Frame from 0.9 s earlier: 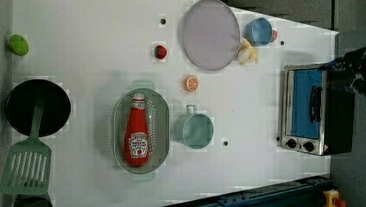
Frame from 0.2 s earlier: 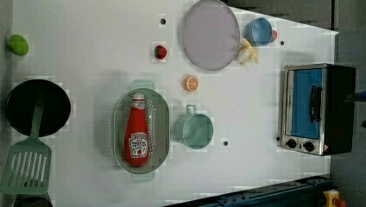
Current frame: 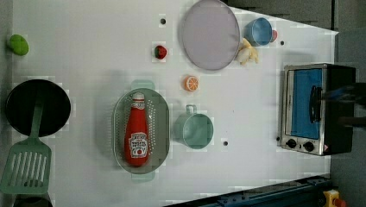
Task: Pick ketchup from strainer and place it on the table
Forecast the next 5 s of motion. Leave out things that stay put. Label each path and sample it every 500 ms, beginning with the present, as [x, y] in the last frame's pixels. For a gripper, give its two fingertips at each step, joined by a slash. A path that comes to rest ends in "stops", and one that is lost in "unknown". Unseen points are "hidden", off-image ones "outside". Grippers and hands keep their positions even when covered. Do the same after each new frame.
red ketchup bottle: [137, 132] [137, 132] [137, 132] [137, 132] [137, 132] [136, 131] [135, 131] [141, 132] [165, 128] [216, 94] [287, 69]
black robot gripper: [322, 96]/[338, 121] [212, 130]/[207, 133] [155, 147]/[150, 144] [148, 150]/[139, 149] [142, 151]/[130, 152] [139, 142]/[124, 142] [140, 138]/[125, 138] [146, 140]/[130, 139] [169, 137]/[151, 134] [220, 100]/[208, 98] [285, 62]/[296, 79]

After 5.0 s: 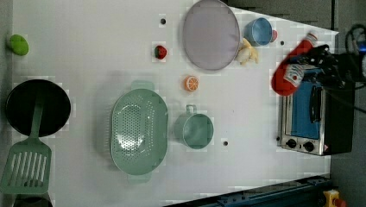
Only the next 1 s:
red ketchup bottle: [293, 67] [279, 93] [255, 101]
black robot gripper: [290, 59]/[303, 77] [273, 88]/[287, 102] [248, 97]/[262, 110]

